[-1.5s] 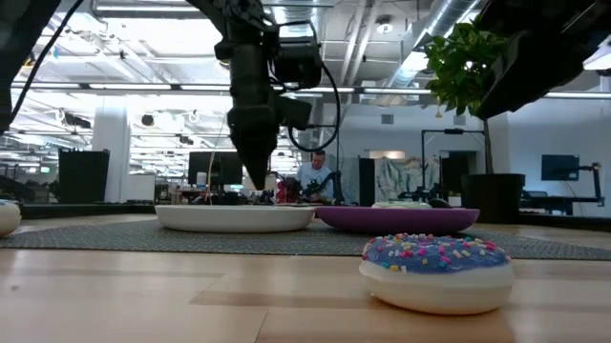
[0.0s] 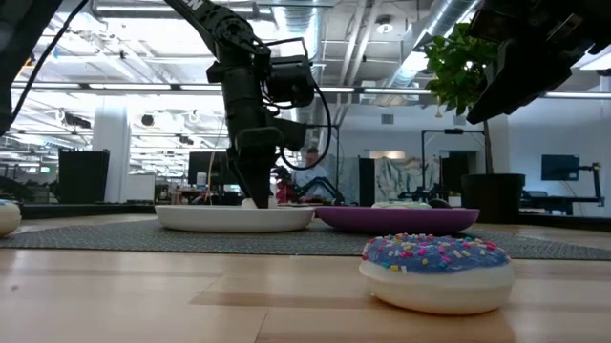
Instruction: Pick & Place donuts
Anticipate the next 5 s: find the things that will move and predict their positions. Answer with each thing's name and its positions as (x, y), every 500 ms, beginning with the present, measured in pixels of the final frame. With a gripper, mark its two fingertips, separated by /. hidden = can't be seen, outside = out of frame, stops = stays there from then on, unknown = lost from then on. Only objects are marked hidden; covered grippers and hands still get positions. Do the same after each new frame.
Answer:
robot's left gripper: (259, 210)/(263, 209) (257, 209)/(263, 209) (247, 209)/(255, 208) (247, 160)/(260, 152) (233, 108)/(247, 91) (222, 125)/(229, 98) (183, 94)/(180, 68) (167, 72)/(163, 45) (162, 77)/(155, 49) stops
robot's right gripper: (470, 122)/(470, 122) (470, 122)/(470, 122) (471, 122)/(471, 122) (471, 122)/(471, 122) (473, 121)/(473, 121) (429, 84)/(429, 84) (334, 80)/(334, 80) (339, 171)/(347, 172) (337, 187)/(366, 187) (346, 201)/(382, 201) (341, 225)/(374, 225)

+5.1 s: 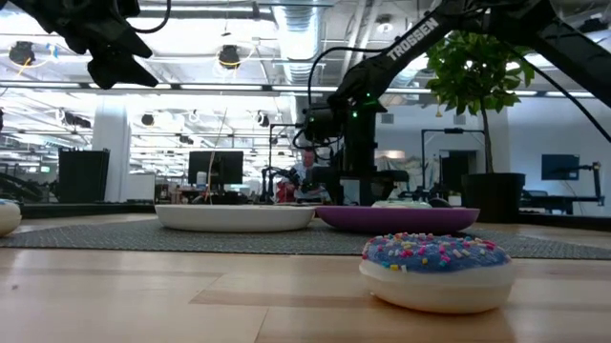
pale frosted donut: hidden hidden hidden hidden (336, 170) (273, 139) (258, 171) (261, 185) (265, 198) hidden hidden
robot's right gripper: (341, 224)/(373, 223) (344, 224)/(371, 224) (347, 224)/(368, 224) (350, 218)/(369, 217) (321, 172)/(337, 174) (266, 135)/(276, 139) (250, 179)/(261, 182) (255, 201)/(262, 201) (260, 213)/(271, 214) (264, 216)/(280, 217) (276, 151)/(294, 162)

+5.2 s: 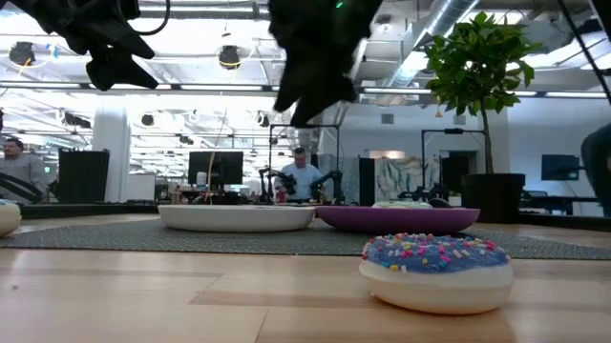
blue donut with sprinkles: (436, 273) (436, 273) (436, 273) (436, 273) (436, 273) (436, 273) (426, 260) (410, 238) (393, 215) (323, 167) (246, 137)
robot's left gripper: (159, 83)/(155, 55) (178, 74)/(172, 44) (255, 72)/(256, 54) (362, 92)/(367, 78) (453, 127)/(465, 93) (463, 202)/(500, 199) (443, 271)/(472, 309) (438, 279)/(457, 305) (413, 245)/(423, 248) (341, 147)/(337, 142) (258, 136)/(257, 132)
robot's right gripper: (280, 114)/(294, 127) (396, 126)/(396, 128) (524, 150)/(524, 151) (568, 165)/(568, 165) outside outside outside outside outside outside outside

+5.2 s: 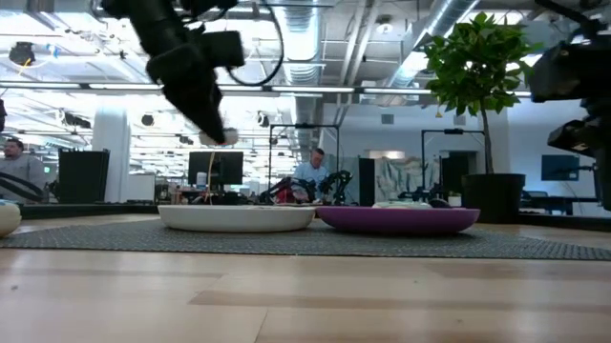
blue donut with sprinkles: (219, 136) (212, 159) (205, 177) (221, 201) hidden hidden hidden hidden hidden hidden hidden
robot's left gripper: (229, 143)/(226, 141) (222, 163)/(220, 163) (215, 180)/(213, 182) (230, 203)/(229, 206) (227, 213)/(225, 219) (228, 213)/(225, 219) (236, 196)/(232, 202) (224, 186)/(222, 190) (217, 148)/(223, 141) (160, 129)/(170, 110) (9, 126)/(44, 110)
robot's right gripper: outside (560, 209)/(560, 209) (529, 206)/(529, 206) (520, 201)/(520, 201) (516, 198)/(516, 198) (514, 197)/(514, 197) (515, 196)/(515, 196) (514, 195)/(514, 195) (511, 193)/(511, 193) (503, 189)/(503, 189) (503, 189)/(503, 189)

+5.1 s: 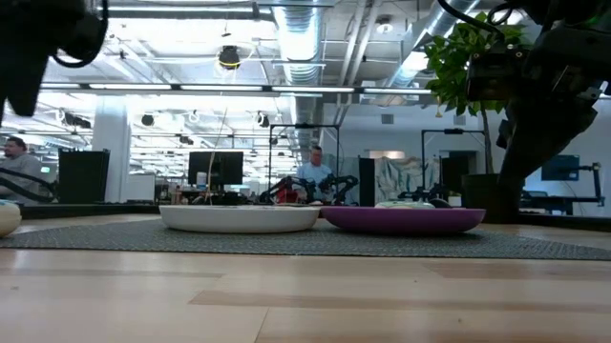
robot's left gripper: outside/(23, 118) outside outside outside outside outside outside outside outside outside outside

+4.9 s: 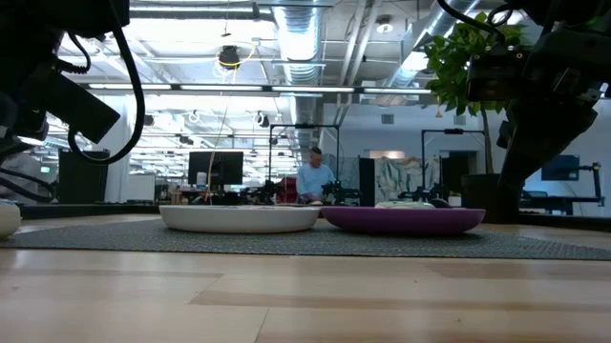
cream donut with blue drizzle: (2, 219) (3, 219) (3, 219) (3, 219) (4, 219) (7, 220) (6, 220) (6, 220) (6, 220) (20, 190) (67, 149)
robot's left gripper: outside outside outside outside outside outside outside outside outside outside (59, 177)/(56, 170)

